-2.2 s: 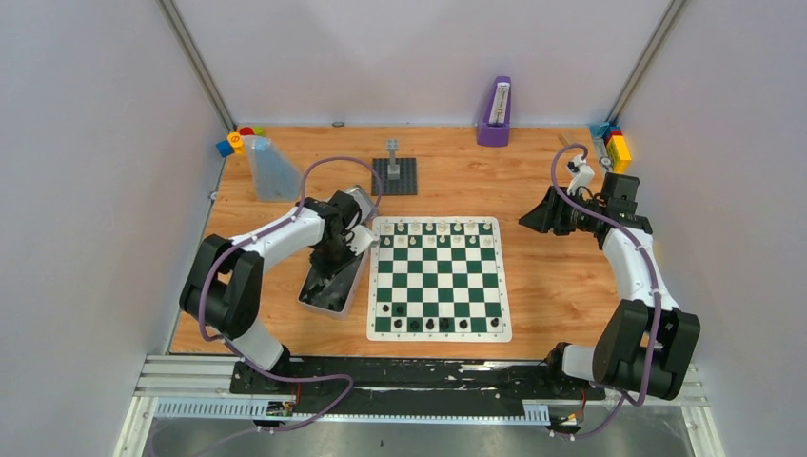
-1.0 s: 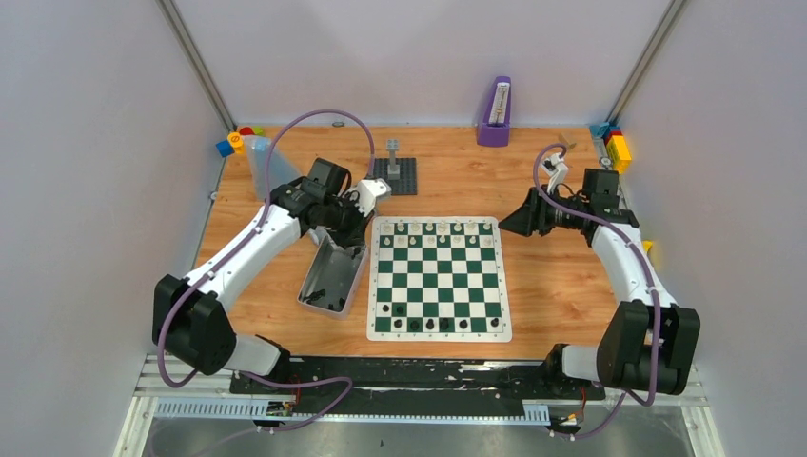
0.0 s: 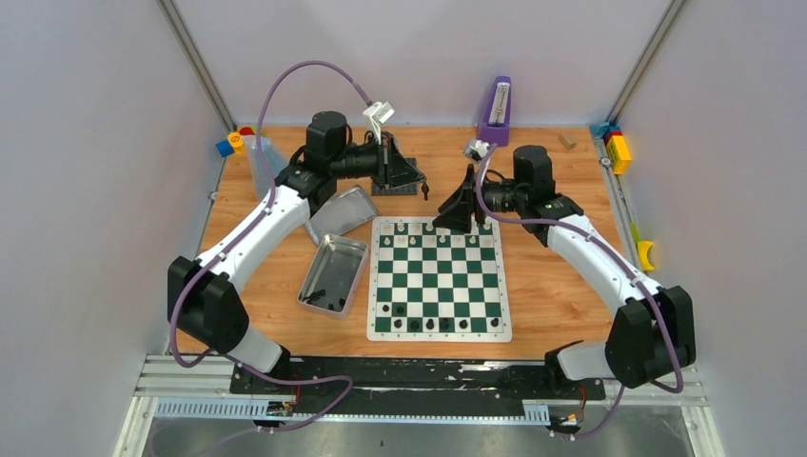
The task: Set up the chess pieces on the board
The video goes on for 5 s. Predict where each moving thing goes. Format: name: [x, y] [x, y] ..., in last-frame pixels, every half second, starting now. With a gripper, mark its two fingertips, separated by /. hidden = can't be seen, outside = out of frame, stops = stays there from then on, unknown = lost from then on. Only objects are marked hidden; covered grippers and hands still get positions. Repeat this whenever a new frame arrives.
black chess pawn: [425, 191] [432, 190] [432, 188] [431, 190] [429, 193] [451, 248] [482, 295] hidden hidden hidden [493, 309]
black chess pawn: [426, 197] [433, 196] [434, 195] [441, 199] [451, 203] [497, 202] [529, 203] [533, 205] stops
robot's left gripper: [426, 177]/[426, 177] [433, 179]/[433, 179] [434, 180]/[434, 180] [435, 179]/[435, 179] [433, 182]/[433, 182] [446, 241]/[446, 241] [481, 293]/[481, 293] [499, 293]/[499, 293] [502, 305]/[502, 305] stops
robot's right gripper: [434, 221]/[438, 209] [426, 211]/[431, 201] [426, 206]/[430, 199] [428, 203]/[428, 202] [437, 209]/[438, 208] [497, 207]/[498, 206] [521, 211]/[523, 210] stops

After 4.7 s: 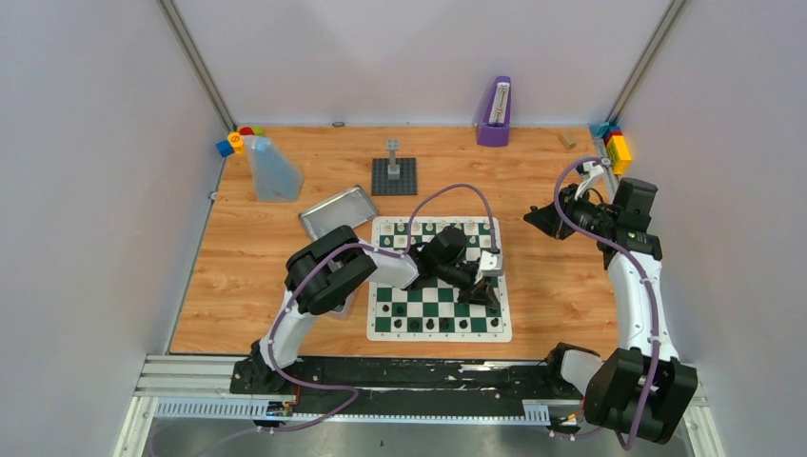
black chess pawn: [533, 208] [533, 208] [533, 211] [532, 213] [524, 217] [493, 227] [470, 236] hidden hidden hidden hidden
robot's left gripper: [499, 306]/[499, 307] [497, 304]/[496, 310] [495, 304]/[494, 313] [494, 297]/[492, 311] [476, 265]/[476, 283] [427, 210]/[437, 247] [405, 216]/[417, 247] [394, 231]/[407, 252] stops
robot's right gripper: [525, 215]/[527, 215] [525, 216]/[527, 215] [525, 217]/[526, 216] [524, 218]/[526, 217] [518, 226]/[519, 225] [484, 234]/[486, 232] [462, 262]/[463, 260] [463, 289]/[464, 286] [466, 299]/[467, 294] [466, 299]/[468, 294] [458, 292]/[461, 282]

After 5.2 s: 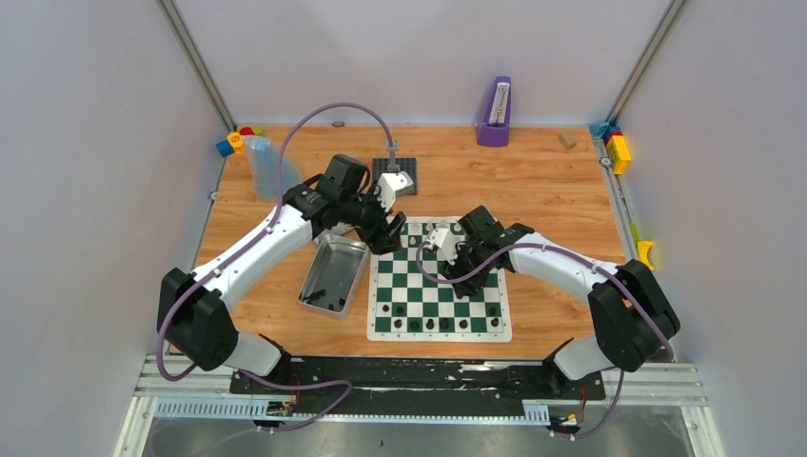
robot's left gripper: [388, 227]/[402, 248] [382, 221]/[397, 242] [378, 218]/[394, 239] [373, 216]/[389, 238] [369, 217]/[386, 240] [369, 217]/[386, 240] [341, 236]/[357, 262] [319, 265]/[329, 291] [318, 269]/[327, 295] [301, 253]/[315, 276] [312, 263]/[316, 270]
robot's right gripper: [457, 294]/[461, 284] [457, 297]/[459, 289] [457, 295]/[458, 294] [469, 302]/[470, 300] [473, 307]/[474, 306] [474, 311]/[477, 303] [465, 287]/[472, 273] stops

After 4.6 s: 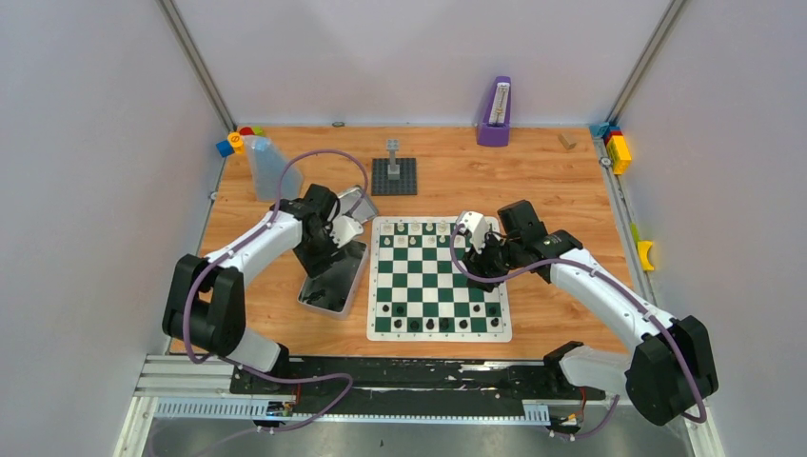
open metal tin: [333, 276] [323, 280] [312, 281] stops
robot's left gripper: [304, 256]/[316, 276] [313, 262]/[316, 267] [310, 258]/[310, 259] [314, 235]/[316, 254] [294, 251]/[309, 273] [282, 272]/[300, 291] [280, 270]/[297, 286] [284, 273]/[295, 283] [287, 276]/[295, 283] [301, 276]/[302, 278] [285, 268]/[299, 283]

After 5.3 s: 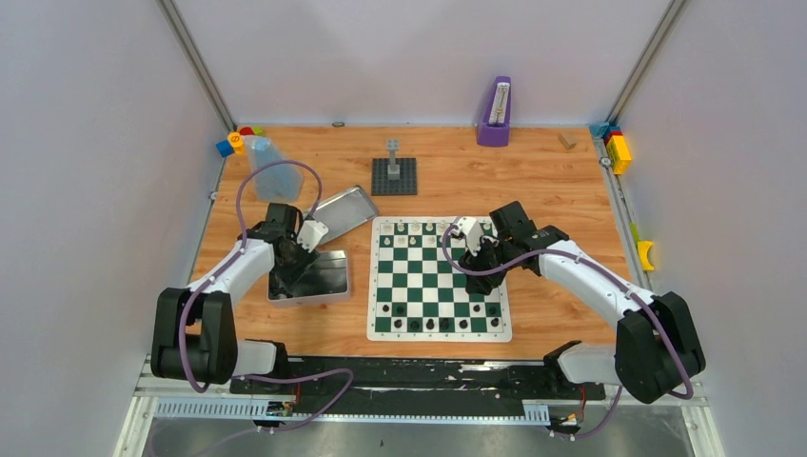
robot's left gripper: [277, 267]/[292, 280] [278, 266]/[288, 274] [286, 266]/[288, 268] [289, 265]/[289, 265] [317, 248]/[317, 248] [374, 249]/[374, 249] [396, 243]/[396, 243] [398, 244]/[398, 244] [398, 244]/[398, 244] [396, 236]/[399, 247] [399, 213]/[406, 238]
robot's right gripper: [467, 291]/[474, 279] [467, 291]/[474, 280] [467, 291]/[474, 280] [467, 293]/[474, 281] [447, 272]/[452, 260] [423, 244]/[425, 234] [415, 239]/[414, 234] [404, 238]/[404, 234] [399, 238]/[399, 237] [400, 236]/[400, 235] [427, 217]/[427, 215]

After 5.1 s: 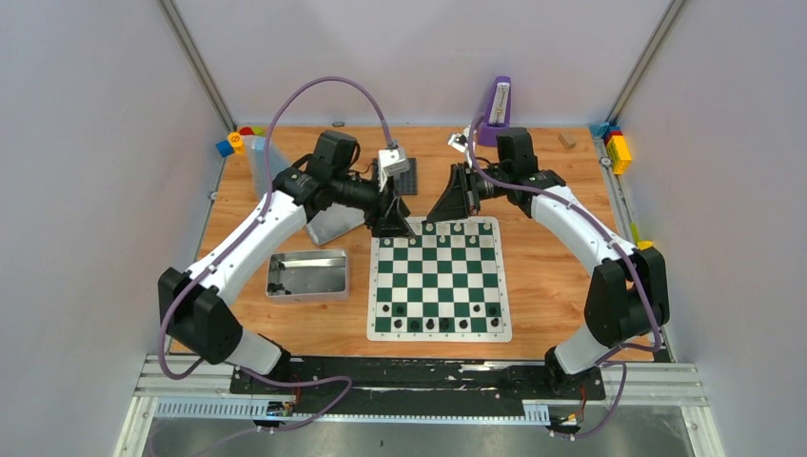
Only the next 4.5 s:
robot's left gripper: [410, 215]/[414, 234] [421, 217]/[422, 226] [425, 215]/[425, 222] stops

